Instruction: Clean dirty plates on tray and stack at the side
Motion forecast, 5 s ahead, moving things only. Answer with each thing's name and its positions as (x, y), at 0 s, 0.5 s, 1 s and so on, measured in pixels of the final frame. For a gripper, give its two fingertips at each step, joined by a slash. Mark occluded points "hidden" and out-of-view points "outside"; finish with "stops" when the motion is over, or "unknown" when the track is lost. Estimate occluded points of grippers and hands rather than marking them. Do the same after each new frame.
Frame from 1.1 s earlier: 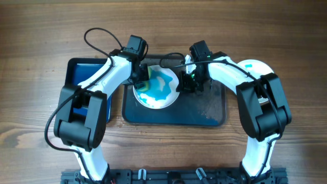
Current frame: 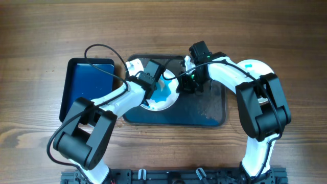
white plate with blue smears: (158, 89) (158, 88) (159, 87) (160, 91) (164, 90) (175, 76) (180, 67) (185, 70) (222, 73) (258, 81) (256, 80)
green and yellow sponge: (155, 84) hidden (145, 78) (141, 86) (130, 85) (130, 90) (131, 94) (125, 90) (110, 86) (100, 88) (100, 89)
robot's left gripper: (139, 86)/(139, 86) (140, 87)/(140, 87) (142, 86)/(142, 86) (142, 96)/(142, 96) (126, 83)/(127, 83) (131, 97)/(131, 97) (132, 97)/(132, 97) (131, 97)/(131, 97) (102, 89)/(102, 89) (96, 89)/(96, 89) (95, 84)/(95, 84)
robot's right gripper: (178, 92)/(178, 92) (178, 91)/(178, 91) (179, 91)/(179, 91) (180, 91)/(180, 91) (182, 89)/(182, 89) (201, 69)/(201, 69) (195, 65)/(196, 65) (185, 79)/(185, 79) (268, 72)/(268, 72) (276, 87)/(281, 92) (214, 85)/(229, 86)

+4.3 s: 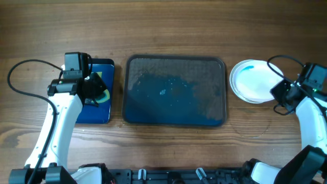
robot's left gripper: (96, 89)/(96, 89) (96, 89)/(96, 89) (90, 92)/(107, 90) (74, 76)/(100, 71) (74, 76)/(100, 71) (74, 76)/(100, 71) (74, 76)/(100, 71) (74, 76)/(100, 71) (66, 69)/(95, 63) (75, 94)/(104, 92) (79, 96)/(107, 94)
robot's right gripper: (279, 94)/(279, 94) (240, 80)/(252, 86) (209, 87)/(226, 87) (210, 70)/(240, 67) (240, 78)/(277, 75) (232, 81)/(262, 79) (225, 97)/(251, 92) stops

